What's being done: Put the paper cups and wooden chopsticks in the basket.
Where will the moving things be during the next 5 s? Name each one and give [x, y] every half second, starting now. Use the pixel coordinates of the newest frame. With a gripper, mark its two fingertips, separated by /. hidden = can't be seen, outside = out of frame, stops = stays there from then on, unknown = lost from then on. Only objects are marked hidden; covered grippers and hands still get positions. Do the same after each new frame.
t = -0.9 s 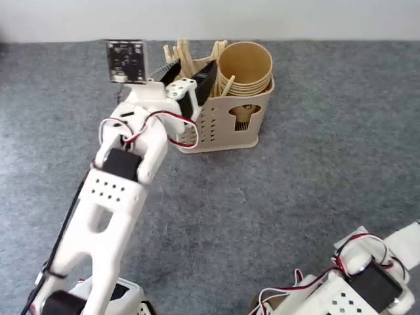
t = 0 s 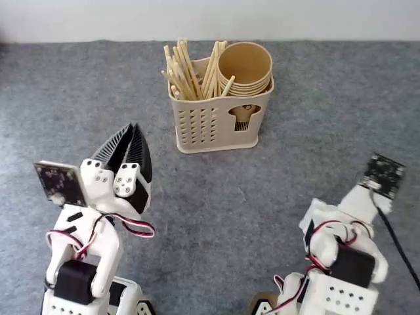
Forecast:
left gripper: [131, 123]/[137, 123] [125, 148]/[130, 148] [122, 169]/[126, 170] [119, 188]/[122, 189] [118, 206]/[121, 207] [118, 214]/[121, 215] stops
right gripper: [319, 225]/[322, 227] [309, 214]/[312, 213] [296, 220]/[299, 219] [290, 225]/[294, 225] [293, 228]/[296, 228] stops

